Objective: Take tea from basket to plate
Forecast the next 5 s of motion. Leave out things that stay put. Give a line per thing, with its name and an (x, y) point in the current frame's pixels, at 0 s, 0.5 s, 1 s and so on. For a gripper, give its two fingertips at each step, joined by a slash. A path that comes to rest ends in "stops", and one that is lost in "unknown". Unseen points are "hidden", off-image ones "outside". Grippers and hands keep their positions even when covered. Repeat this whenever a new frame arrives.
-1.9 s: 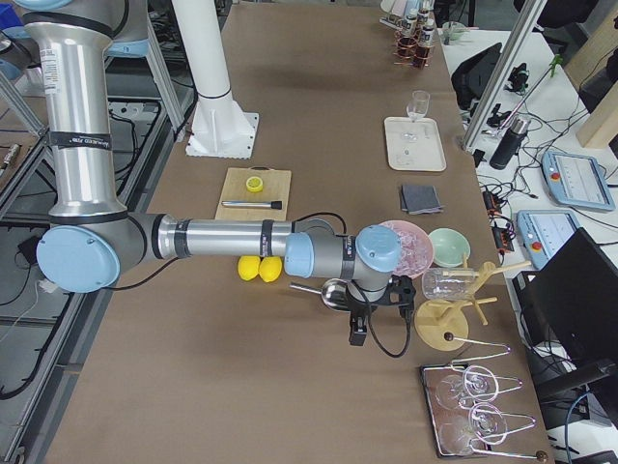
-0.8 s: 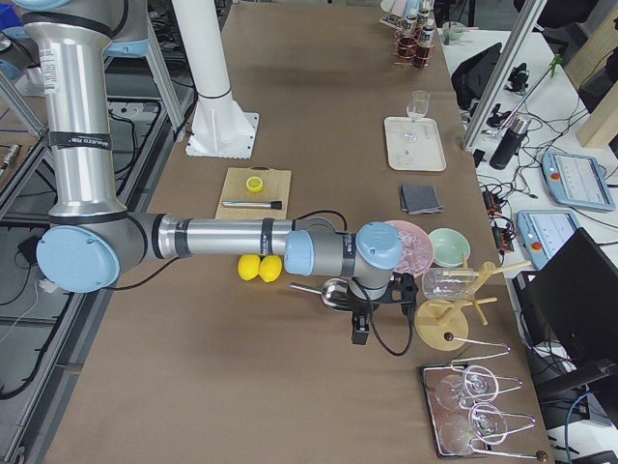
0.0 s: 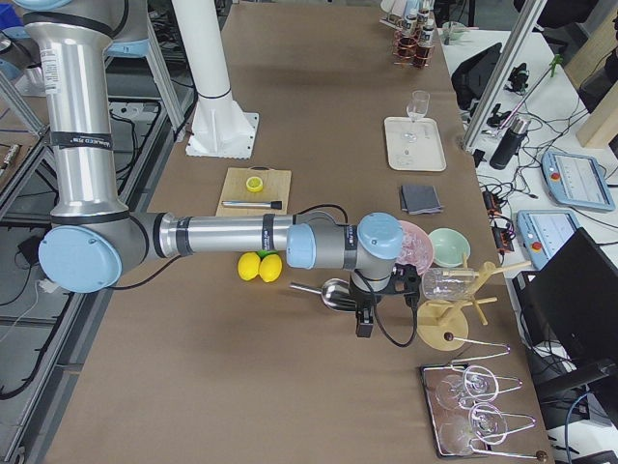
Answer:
robot's left gripper: outside/(330, 7) outside/(330, 5) outside/(330, 5) outside/(330, 5) outside/(332, 3) outside outside outside outside outside outside
robot's right gripper: (360, 298)/(361, 332) (360, 297)/(361, 331) (360, 296)/(362, 329) (364, 283)/(367, 317) (371, 232)/(380, 262) (375, 201)/(393, 227) (376, 182)/(400, 203) (378, 174)/(404, 191) (372, 174)/(400, 189) (352, 156)/(381, 165) (338, 126)/(366, 131)

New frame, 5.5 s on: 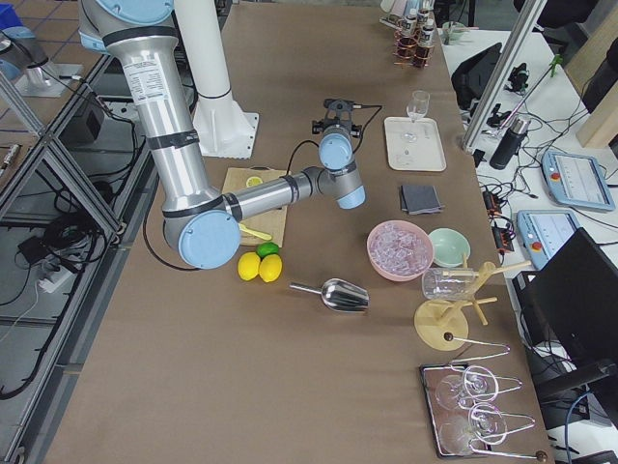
tea bottle with white cap: (424, 44) (417, 43) (401, 41) hidden hidden hidden hidden hidden hidden hidden hidden
copper wire bottle basket: (413, 41) (406, 39) (391, 36) (373, 52) (352, 84) (333, 114) (333, 118) (332, 122) stops
robot's left gripper: outside outside outside (377, 4)/(383, 2) (347, 37)/(353, 35) (338, 61)/(344, 59) (337, 73)/(343, 71) stops
robot's right gripper: (324, 122)/(350, 125) (314, 118)/(340, 120) (317, 119)/(344, 120) (320, 119)/(347, 121) (321, 118)/(349, 121) (321, 118)/(348, 121) (321, 119)/(348, 122) (322, 118)/(349, 122) (324, 120)/(352, 123) (338, 117)/(364, 122) (340, 103)/(365, 108)

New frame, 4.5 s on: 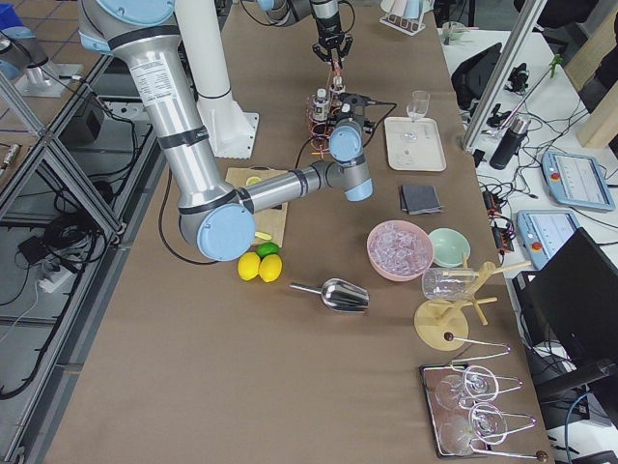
tea bottle with white cap: hidden hidden hidden hidden (344, 126) (347, 125) (349, 124) (364, 111) (379, 98) (396, 98) (414, 111)
copper wire bottle basket: (332, 124) (332, 124) (332, 124) (333, 124) (333, 124) (334, 124) (335, 124) (336, 124) (337, 124) (341, 115) (349, 94)
robot's left gripper: (338, 71)/(344, 69) (339, 70)/(344, 69) (339, 71)/(345, 69) (339, 71)/(344, 70) (338, 71)/(344, 70) (339, 71)/(345, 70) (339, 72)/(345, 70) (339, 72)/(344, 71) (338, 73)/(344, 71) (345, 61)/(351, 59) (357, 29)/(363, 27)
robot's right gripper: (339, 116)/(365, 121) (339, 103)/(364, 107) (330, 105)/(353, 107) (329, 106)/(352, 107) (329, 106)/(351, 107) (337, 108)/(350, 108) (346, 106)/(354, 106) (350, 91)/(359, 91) (365, 67)/(374, 68) (409, 67)/(420, 68) (450, 82)/(459, 84)

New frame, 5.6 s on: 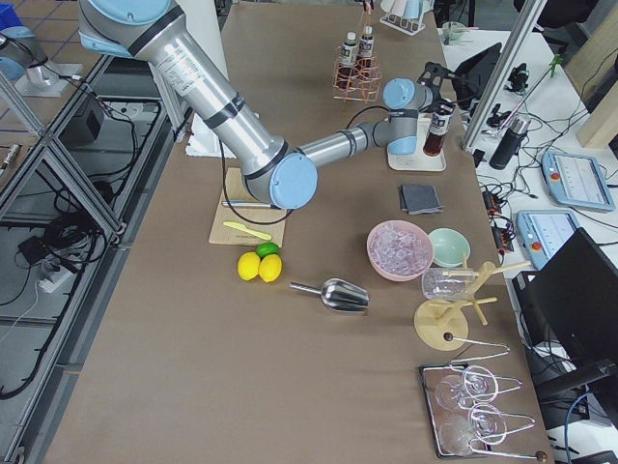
tea bottle with white cap: (437, 129) (429, 132) (421, 136) stops
copper wire bottle basket: (357, 69) (378, 53) (398, 38) (403, 37) stops
robot's left gripper: (374, 6)/(380, 5) outside outside outside outside outside outside outside outside stops
robot's right gripper: (440, 106)/(448, 110) (429, 113)/(436, 117) (425, 115)/(431, 119) (423, 115)/(430, 119) (420, 110)/(435, 119) (422, 97)/(442, 108) (428, 101)/(449, 116) (407, 123)/(422, 145) (371, 174)/(376, 202) (345, 248)/(343, 279) (332, 295)/(328, 328)

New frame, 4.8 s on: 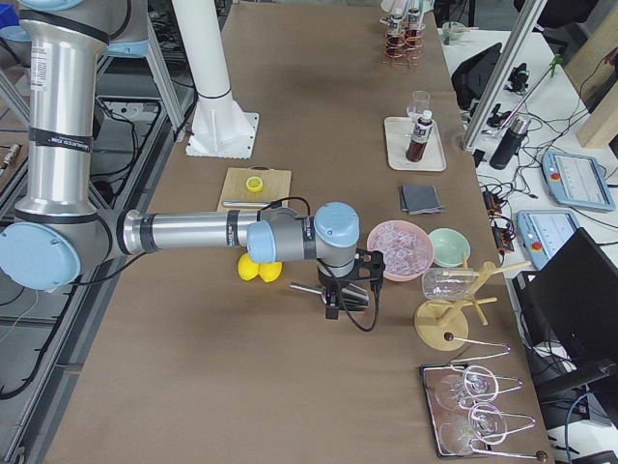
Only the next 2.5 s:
robot's right gripper: (336, 281)/(333, 313) (328, 306)/(324, 339) (327, 308)/(323, 342) stops

